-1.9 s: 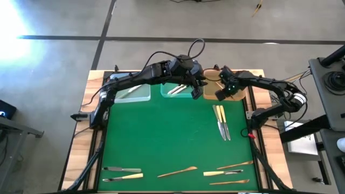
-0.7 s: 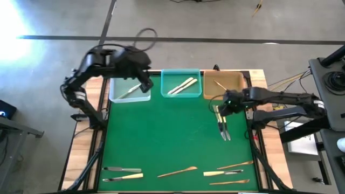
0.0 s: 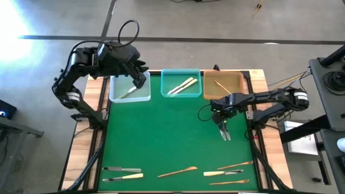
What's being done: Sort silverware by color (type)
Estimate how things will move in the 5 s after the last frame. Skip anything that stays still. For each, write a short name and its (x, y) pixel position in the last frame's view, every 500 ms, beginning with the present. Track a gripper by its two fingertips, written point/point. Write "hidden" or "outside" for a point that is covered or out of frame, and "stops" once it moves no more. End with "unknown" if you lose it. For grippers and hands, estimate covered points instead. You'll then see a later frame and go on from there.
cream-handled knife: (225, 122) (226, 122) (227, 122) (219, 107) (202, 84) (187, 84) (180, 84) stops
robot's left gripper: (145, 64)/(148, 68) (149, 64)/(152, 67) (150, 66)/(153, 69) (137, 66)/(140, 70) (122, 61)/(124, 66) (116, 60)/(119, 64) (116, 56)/(119, 61) (114, 56)/(117, 61) (113, 57)/(115, 62) (117, 58)/(119, 62) (121, 59)/(124, 64)
robot's right gripper: (223, 117)/(226, 116) (222, 117)/(225, 116) (224, 118)/(225, 118) (215, 107)/(216, 106) (189, 81)/(190, 79) (180, 77)/(181, 76) (182, 78)/(185, 74) (204, 98)/(207, 95) (214, 114)/(216, 111) (212, 115)/(215, 113) (211, 113)/(214, 110)

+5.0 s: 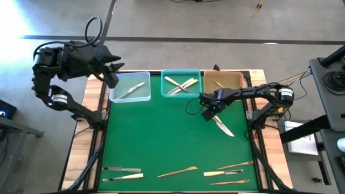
cream-handled knife: (222, 122) (222, 122) (218, 119) (204, 100) (190, 84) (183, 85) (178, 85) stops
robot's right gripper: (211, 113)/(214, 110) (211, 115)/(214, 113) (211, 114)/(213, 113) (201, 97)/(203, 96) (181, 76)/(182, 73) (177, 79)/(178, 77) (179, 75)/(182, 70) (198, 110)/(201, 106) (203, 118)/(206, 115) (203, 112)/(207, 109) (204, 113)/(207, 111)

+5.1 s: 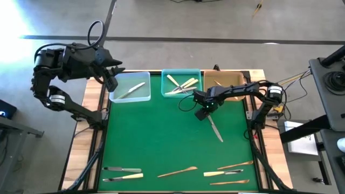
gray-handled knife: (213, 125) (213, 126) (213, 126) (208, 124) (204, 123) (202, 121) (201, 120) (200, 120) (199, 121) (190, 121) (179, 121)
robot's left gripper: (123, 64)/(125, 69) (122, 64)/(125, 69) (122, 64)/(125, 69) (123, 64)/(125, 69) (123, 65)/(125, 69) (127, 73)/(129, 78) (130, 81)/(132, 85) (126, 78)/(128, 82) (125, 78)/(127, 82) (125, 78)/(127, 82) (121, 84)/(123, 88)
robot's right gripper: (204, 114)/(207, 111) (208, 120)/(211, 117) (210, 125)/(213, 122) (208, 124)/(209, 123) (195, 117)/(195, 117) (196, 118)/(196, 118) (197, 120)/(198, 117) (196, 117)/(198, 115) (197, 122)/(199, 120) (184, 119)/(184, 118) (175, 122)/(175, 121)

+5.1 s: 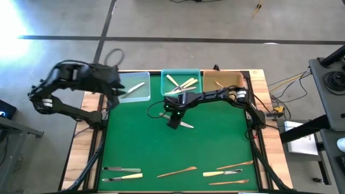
robot's left gripper: (125, 88)/(126, 93) (136, 100)/(137, 104) (145, 108)/(146, 111) (152, 114)/(153, 117) (145, 108)/(145, 112) stops
robot's right gripper: (174, 122)/(175, 120) (176, 121)/(177, 120) (180, 122)/(180, 121) (179, 122)/(179, 121) (178, 122)/(178, 121) (178, 121)/(178, 121) (178, 124)/(179, 122) (179, 124)/(180, 122) (181, 124)/(182, 124) (178, 123)/(179, 122) (176, 120)/(178, 118)

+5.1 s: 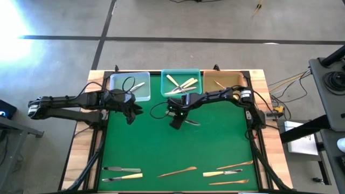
robot's left gripper: (142, 109)/(143, 112) (143, 108)/(144, 112) (143, 108)/(144, 111) (143, 109)/(144, 113) (152, 112)/(153, 115) (157, 115)/(158, 119) (165, 116)/(165, 119) (169, 113)/(169, 115) (166, 114)/(166, 117) (166, 117)/(165, 120) (164, 117)/(164, 119)

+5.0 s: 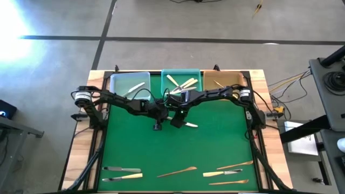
gray-handled knife: (181, 122) (181, 120) (169, 119) (162, 117) (151, 108) (135, 92) (131, 87) stops
robot's left gripper: (164, 117)/(164, 119) (163, 118)/(163, 119) (158, 119)/(158, 120) (153, 118)/(153, 119) (146, 110)/(146, 111) (135, 94)/(135, 95) (121, 89)/(122, 90) (124, 89)/(125, 90) (141, 107)/(141, 108) (162, 128)/(162, 130) (171, 154)/(171, 156)
robot's right gripper: (177, 121)/(177, 121) (177, 121)/(177, 120) (175, 119)/(175, 118) (176, 116)/(178, 113) (180, 105)/(182, 102) (181, 102)/(183, 99) (182, 102)/(183, 99) (185, 104)/(187, 101) (210, 124)/(210, 120) (217, 139)/(218, 135) (219, 168)/(218, 164)

